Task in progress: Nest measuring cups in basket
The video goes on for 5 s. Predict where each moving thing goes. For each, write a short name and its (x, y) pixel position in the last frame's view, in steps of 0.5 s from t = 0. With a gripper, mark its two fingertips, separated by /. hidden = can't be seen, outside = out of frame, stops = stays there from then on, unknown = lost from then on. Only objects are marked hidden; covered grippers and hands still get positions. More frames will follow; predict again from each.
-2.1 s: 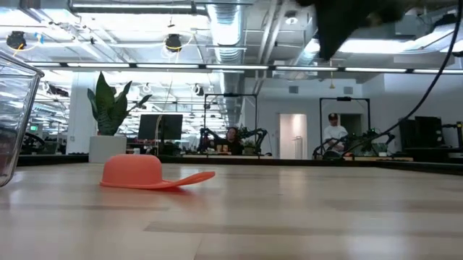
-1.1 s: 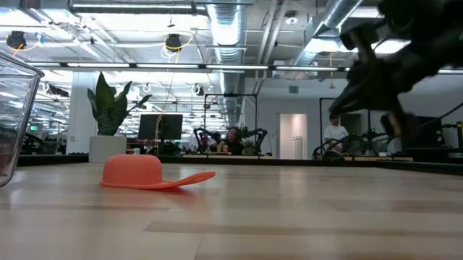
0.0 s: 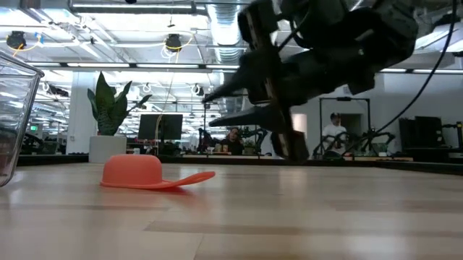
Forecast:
orange measuring cup: (143, 173) (143, 173) (143, 173) (143, 173) (143, 173) (143, 173) (143, 173) (129, 172) (120, 172) stops
robot's left gripper: (133, 4)/(133, 4) outside stops
robot's right gripper: (202, 104)/(209, 125) (181, 121)/(203, 168) (184, 126)/(208, 174) (200, 146)/(229, 188) (206, 156)/(241, 192) (198, 143)/(233, 185) (194, 140)/(229, 182) (158, 146)/(197, 192) (89, 144)/(132, 198) (90, 146)/(133, 198) (83, 137)/(124, 190)

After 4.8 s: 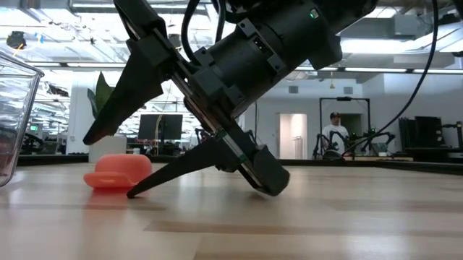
robot's right gripper: (88, 143)/(129, 196) (85, 139)/(126, 192) (92, 145)/(122, 184) (90, 146)/(118, 182) (91, 145)/(118, 181) (89, 144)/(116, 180) (77, 122)/(106, 162) outside (5, 24)/(54, 76) (86, 110)/(125, 137) (41, 96)/(80, 119)

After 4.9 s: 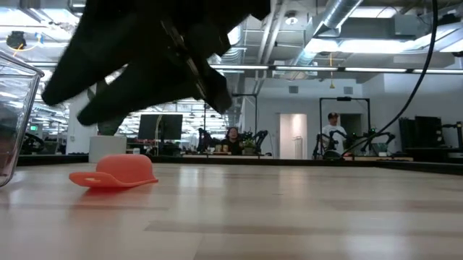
robot's right gripper: (49, 104)/(86, 123) (50, 112)/(80, 126) (68, 6)/(83, 11) (90, 7)/(103, 13) (46, 53)/(63, 53) (54, 84)/(70, 73) (48, 101)/(65, 88) (36, 122)/(67, 100) (58, 146)/(86, 117) (64, 175)/(89, 138) (62, 191)/(86, 154)

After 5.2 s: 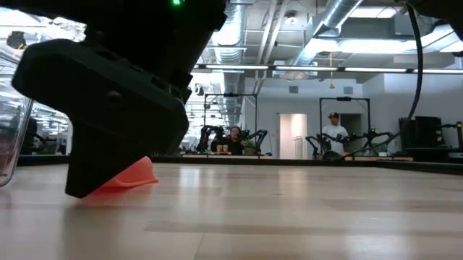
orange measuring cup: (117, 172) (117, 172) (119, 172) (123, 168) (136, 159) hidden hidden hidden hidden hidden hidden
robot's right gripper: (73, 191)/(96, 156) (82, 190)/(104, 159) (83, 186)/(100, 170) (89, 180)/(97, 173) (106, 164)/(108, 162) (138, 79)/(138, 79) outside outside outside outside outside

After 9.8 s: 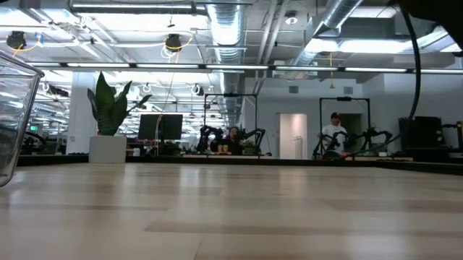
robot's left gripper: outside outside outside outside outside (91, 14)/(91, 13) (94, 11)/(94, 11) (94, 9)/(94, 9) (85, 12)/(85, 12) outside outside
robot's right gripper: outside outside outside outside (379, 90)/(381, 92) outside outside outside (362, 134)/(363, 135) outside outside

